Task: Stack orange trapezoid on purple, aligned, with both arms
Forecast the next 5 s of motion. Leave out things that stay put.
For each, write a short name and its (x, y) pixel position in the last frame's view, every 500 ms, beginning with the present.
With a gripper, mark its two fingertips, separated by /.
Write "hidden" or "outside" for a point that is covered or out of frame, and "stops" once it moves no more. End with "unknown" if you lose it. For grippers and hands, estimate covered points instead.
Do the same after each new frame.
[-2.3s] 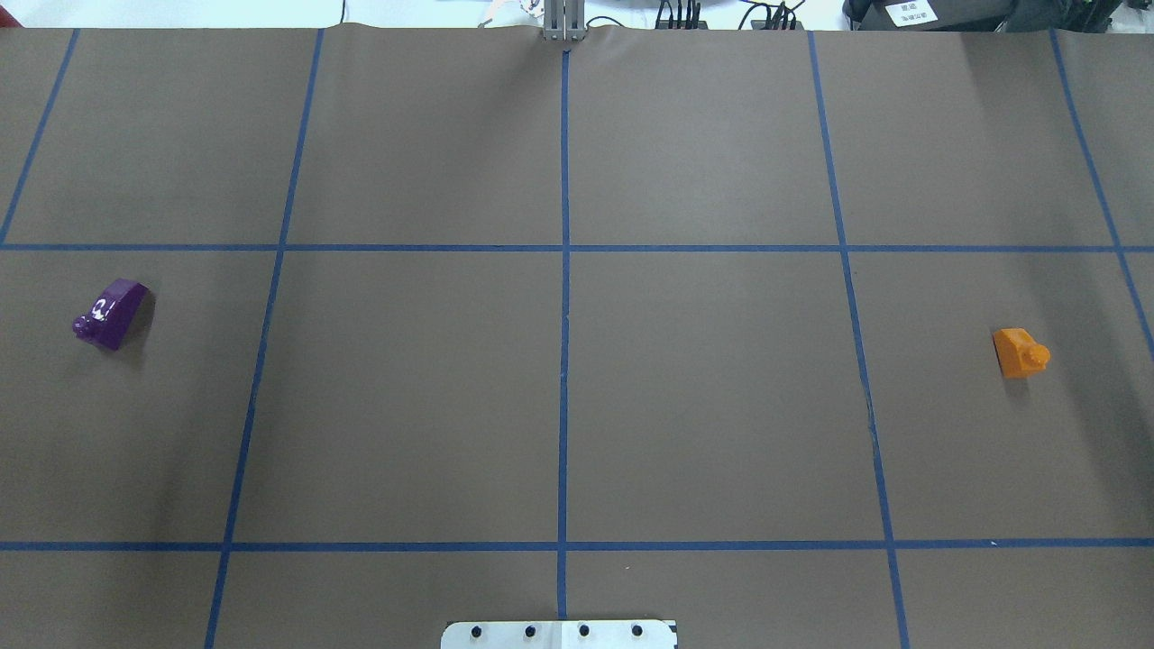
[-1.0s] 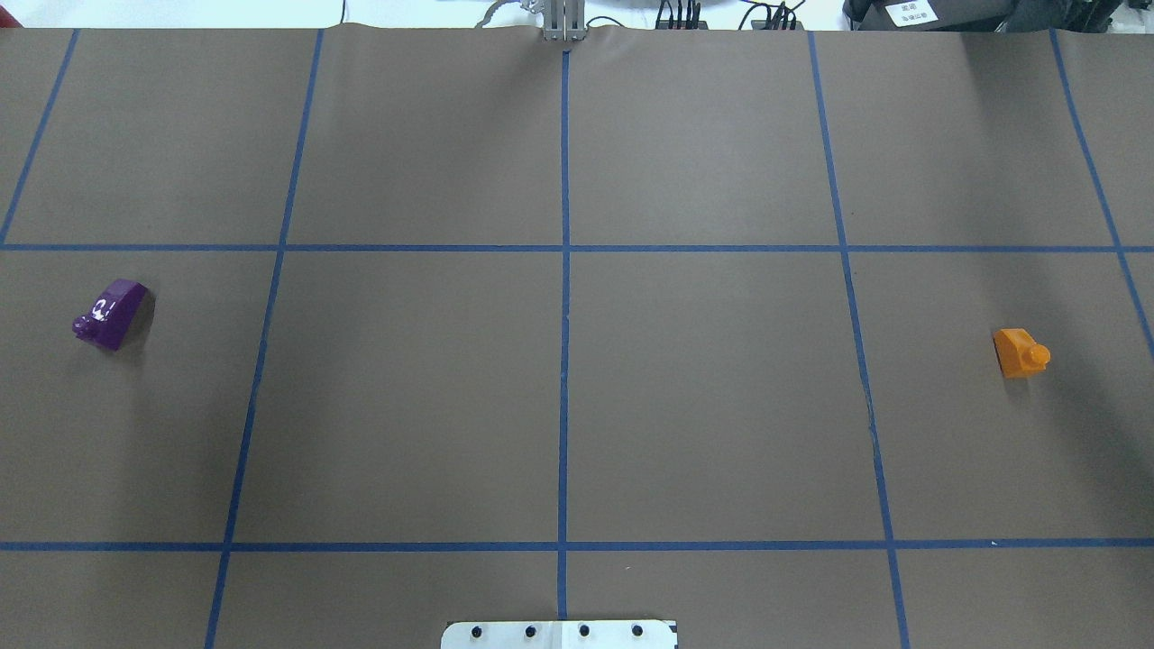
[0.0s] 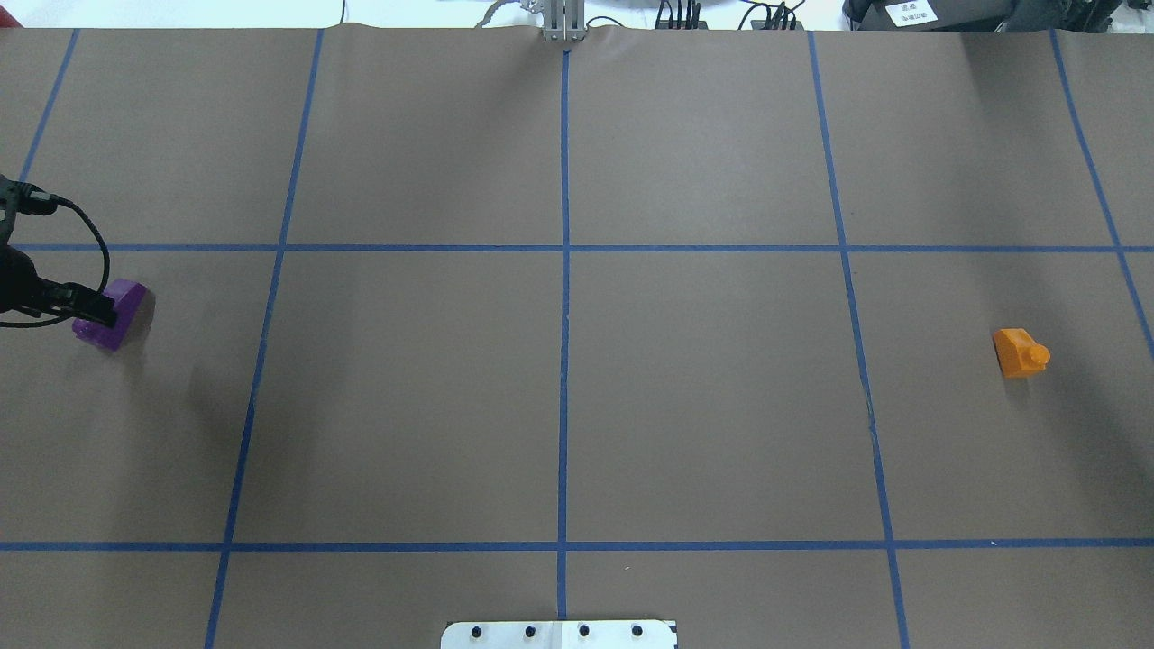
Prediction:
purple trapezoid block: (110, 314) (110, 314) (113, 315) (126, 312) (269, 268) (411, 228) (509, 251) (563, 281) (569, 290) stops
robot's left gripper: (46, 309)/(114, 319) (65, 306)/(129, 317) (80, 309)/(128, 318) (117, 308)/(140, 312) (225, 244)/(247, 249) (396, 224)/(418, 234) (525, 241)/(544, 254) (552, 271)/(570, 285) (556, 273)/(588, 298) (547, 216)/(600, 253) (484, 150)/(547, 183)
robot's right gripper: outside outside outside outside outside outside outside outside outside (1150, 189)/outside (1072, 242)/(1144, 243)

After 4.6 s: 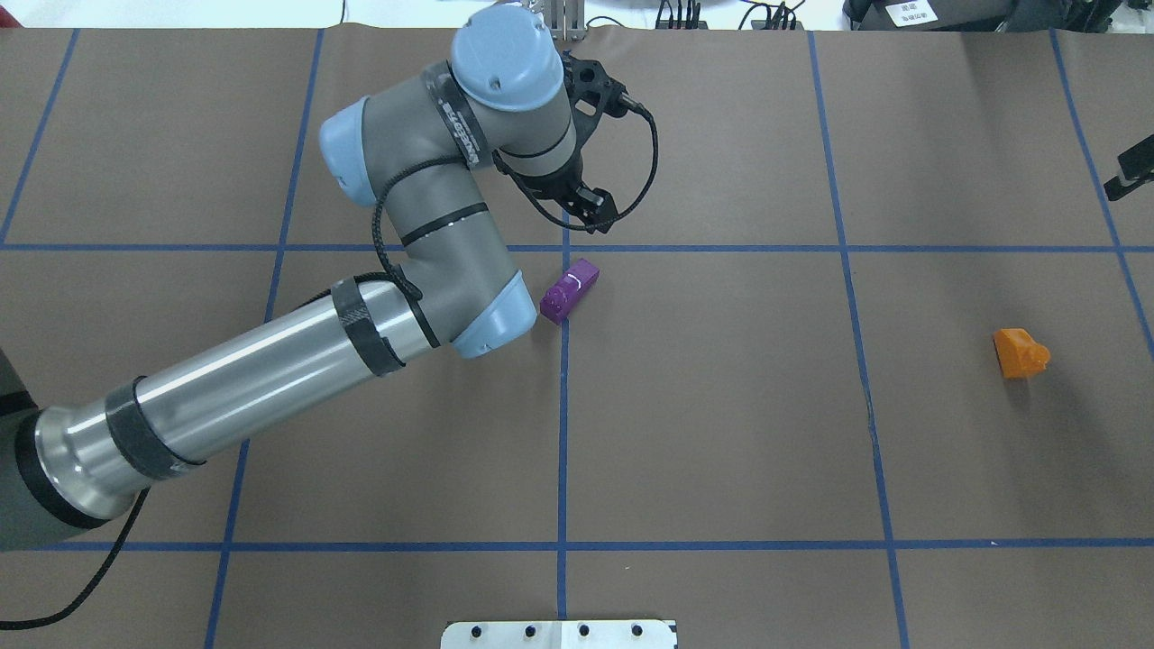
orange trapezoid block: (1021, 353) (1021, 353) (1021, 353) (1021, 353) (1021, 354) (1028, 336) (1008, 282) (889, 217) (761, 175) (628, 211) (561, 258)
robot's left gripper: (538, 194)/(594, 229) (466, 151)/(530, 183) (437, 151)/(502, 183) (433, 152)/(498, 184) (434, 154)/(499, 185) (433, 159)/(498, 190) (399, 157)/(463, 189) (259, 112)/(323, 147) (37, 84)/(103, 119) outside outside
robot's right gripper: (1125, 196)/outside (1052, 264)/(1122, 267) (1012, 319)/(1078, 323) (992, 347)/(1057, 348) (992, 355)/(1051, 355) (1016, 357)/(1040, 356) (1021, 288)/(1044, 290) (902, 199)/(927, 203) (678, 176)/(704, 185) (563, 223)/(584, 238) (555, 258)/(573, 275)

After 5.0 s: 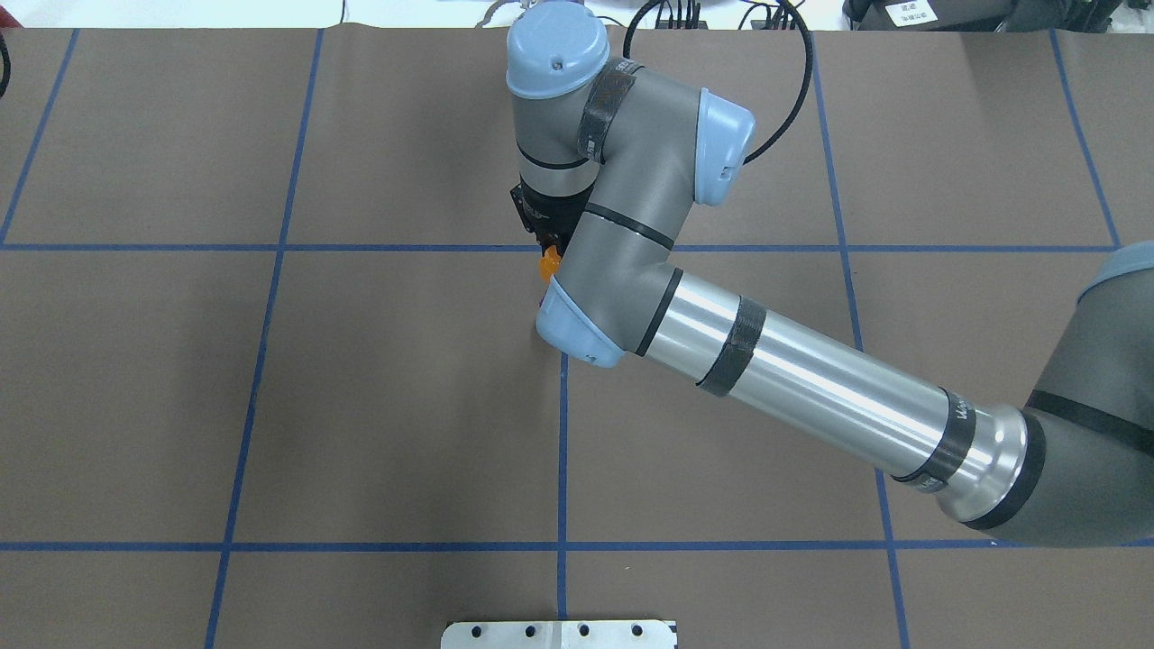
orange trapezoid block: (561, 260) (560, 271) (559, 276) (559, 278) (561, 281) (561, 286) (565, 288) stops
robot's right gripper: (555, 260)/(573, 277) (555, 273)/(572, 290) (550, 273)/(567, 289) (550, 272)/(567, 288) (551, 276)/(568, 292) (551, 282)/(568, 298) (554, 284)/(571, 300) (557, 286)/(574, 302) (556, 288)/(573, 304) (558, 290)/(575, 306) (551, 274)/(581, 301)

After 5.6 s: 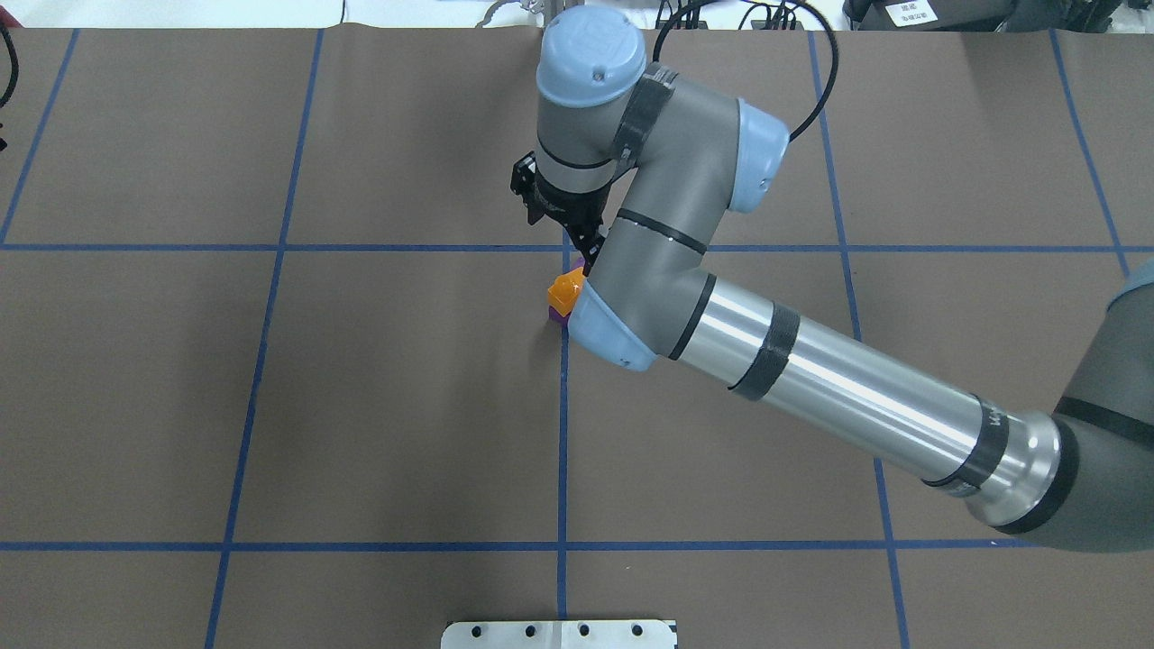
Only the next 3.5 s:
robot's right gripper: (547, 209)/(599, 258) (709, 158)/(786, 194) (1007, 152)/(1093, 161) outside outside outside outside outside

